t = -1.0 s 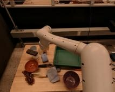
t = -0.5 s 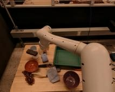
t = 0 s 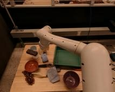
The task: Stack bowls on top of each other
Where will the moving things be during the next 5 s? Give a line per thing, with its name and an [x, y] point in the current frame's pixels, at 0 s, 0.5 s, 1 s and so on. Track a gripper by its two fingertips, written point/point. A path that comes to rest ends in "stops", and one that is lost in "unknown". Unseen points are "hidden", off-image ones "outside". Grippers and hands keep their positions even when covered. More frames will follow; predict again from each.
red bowl: [32, 66] [32, 66] [32, 66] [32, 66] [32, 66] [32, 66] [32, 66] [33, 65] [39, 59] [49, 57] [58, 60]
robot's right gripper: [48, 49]/[40, 54] [48, 49]/[40, 54] [48, 49]/[40, 54] [46, 53]/[39, 58] [44, 56]/[37, 61] [41, 59]/[34, 63] [38, 62]/[36, 64] [38, 60]/[37, 61] [43, 54]/[42, 54] [56, 53]/[55, 53] [66, 58]/[66, 58]

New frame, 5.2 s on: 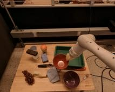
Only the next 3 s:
red bowl: [61, 62] [62, 66] [70, 69] [71, 71] [73, 73] [72, 74] [72, 76]
robot's right gripper: [68, 60]/[67, 60] [69, 64]/[69, 64] [77, 68]/[76, 68] [81, 70]/[80, 70] [80, 71]/[79, 71] [82, 70]/[74, 72] [82, 70]/[72, 72]

